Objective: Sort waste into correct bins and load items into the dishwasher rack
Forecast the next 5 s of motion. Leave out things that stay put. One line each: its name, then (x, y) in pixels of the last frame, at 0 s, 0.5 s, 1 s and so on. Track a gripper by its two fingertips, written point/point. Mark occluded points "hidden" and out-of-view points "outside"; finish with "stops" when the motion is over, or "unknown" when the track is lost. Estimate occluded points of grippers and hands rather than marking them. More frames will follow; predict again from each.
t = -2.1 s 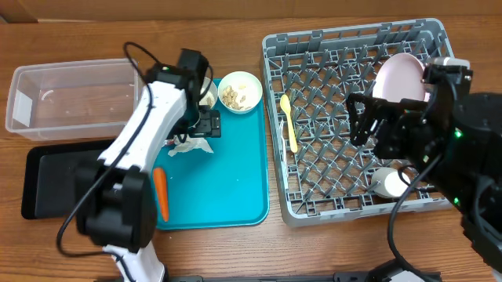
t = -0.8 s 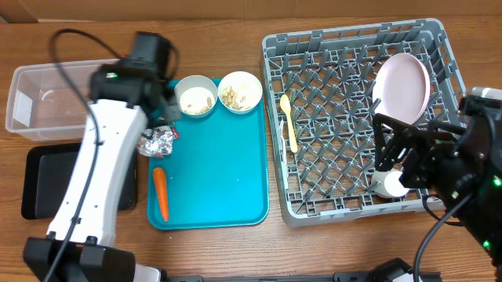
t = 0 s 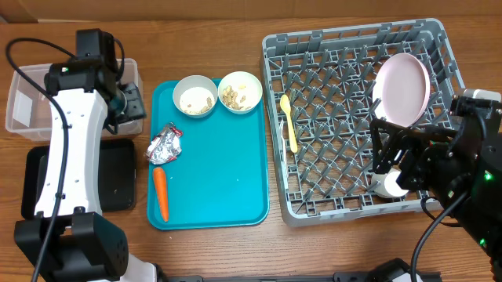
crumpled foil wrapper: (164, 145) (164, 145) hidden hidden hidden (162, 146) (158, 150) hidden (123, 110) stops
robot's left gripper: (115, 121)/(139, 114) (152, 151)/(180, 145) (150, 160)/(175, 153) (153, 174)/(175, 169) (143, 132)/(172, 127) (158, 139)/(170, 138) (155, 130)/(155, 130) (118, 89)/(120, 89) (112, 110)/(136, 105) (144, 163)/(168, 157) (155, 192)/(181, 184)

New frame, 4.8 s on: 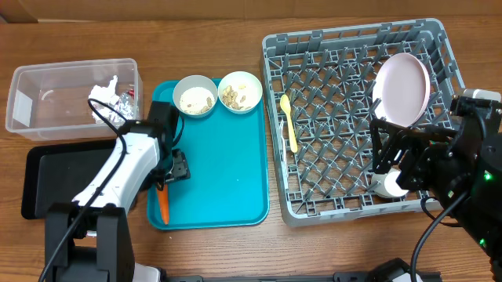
orange carrot: (161, 196) (168, 193) (162, 185) (140, 181) (125, 185) (109, 189) (100, 191) stops
robot's left gripper: (152, 185)/(178, 178) (168, 188)/(173, 187) (161, 171)/(168, 169) (119, 173)/(126, 168) (81, 182)/(83, 174) (85, 186)/(87, 176) (86, 184)/(101, 162) (134, 170)/(140, 166) (146, 161)/(146, 161) (136, 143)/(137, 143) (156, 83)/(186, 86)

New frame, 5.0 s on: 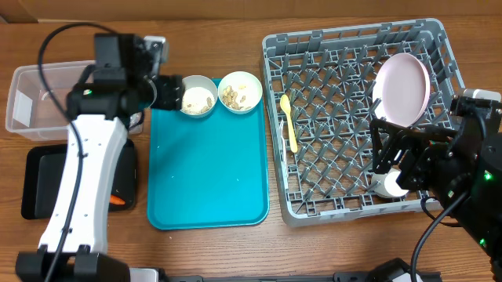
grey bowl: (195, 96) (195, 96) hidden hidden hidden hidden hidden (180, 127) (146, 140) (113, 153) (99, 165)
rice and food scraps: (196, 100) (196, 100) hidden hidden hidden hidden hidden (180, 132) (146, 144) (112, 157) (94, 175)
robot's left gripper: (156, 83)/(186, 86) (194, 93)/(217, 103) (196, 97)/(212, 106) (198, 99)/(213, 109) (203, 108)/(209, 112) (204, 118)/(204, 118) (198, 130)/(208, 133) (199, 136)/(199, 136) (197, 134)/(197, 134) (139, 143)/(139, 143) (114, 157)/(114, 157)

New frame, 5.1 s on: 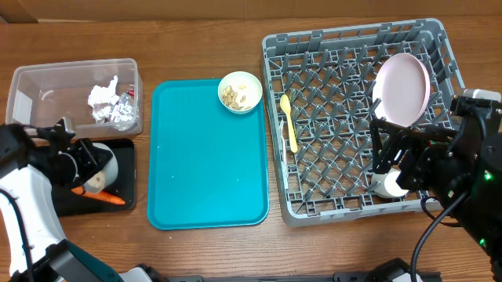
grey bowl: (97, 167) (102, 154) (90, 155) (94, 155) (99, 153) (109, 146) (120, 138) (140, 125) (175, 105) (262, 74) (300, 78)
robot's left gripper: (111, 154)/(112, 154) (112, 147)/(112, 147) (97, 152)/(97, 152) (99, 152)/(99, 152) (103, 155)/(103, 155) (111, 155)/(111, 155) (139, 139)/(139, 139) (125, 140)/(125, 140) (187, 112)/(187, 112) (279, 84)/(279, 84) (312, 76)/(313, 76)

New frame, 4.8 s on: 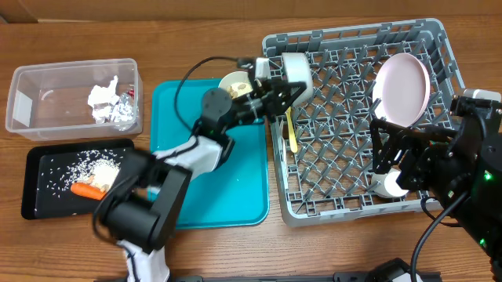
white bowl with peanuts: (240, 92) (240, 92) (240, 92) (240, 92) (240, 92) (240, 92) (240, 92) (238, 97) (232, 106) (223, 112) (214, 119)
robot's left gripper: (306, 83)/(306, 83) (312, 83)/(312, 83) (308, 88)/(314, 92) (286, 82)/(294, 86) (274, 80)/(286, 79) (210, 93)/(242, 88) (205, 96)/(229, 93) (215, 102)/(226, 101) (217, 115)/(220, 115) (215, 112)/(215, 112) (199, 126)/(199, 126)

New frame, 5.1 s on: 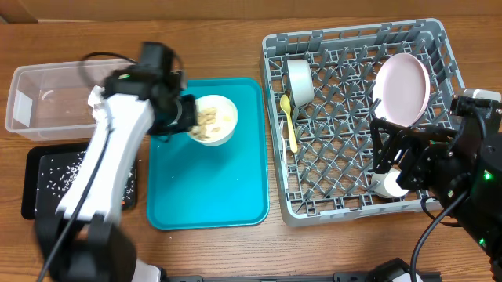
white bowl with peanuts: (213, 120) (152, 143) (120, 164) (114, 168) (116, 170) (140, 166) (181, 157) stops
robot's left gripper: (189, 125)/(189, 125) (123, 158)/(123, 158) (124, 178)/(124, 178) (108, 180)/(108, 180) (109, 190)/(109, 190) (120, 166)/(120, 166) (161, 162)/(161, 162) (159, 165)/(168, 163) (157, 139)/(177, 137) (204, 158)/(214, 160) (205, 161)/(205, 161)

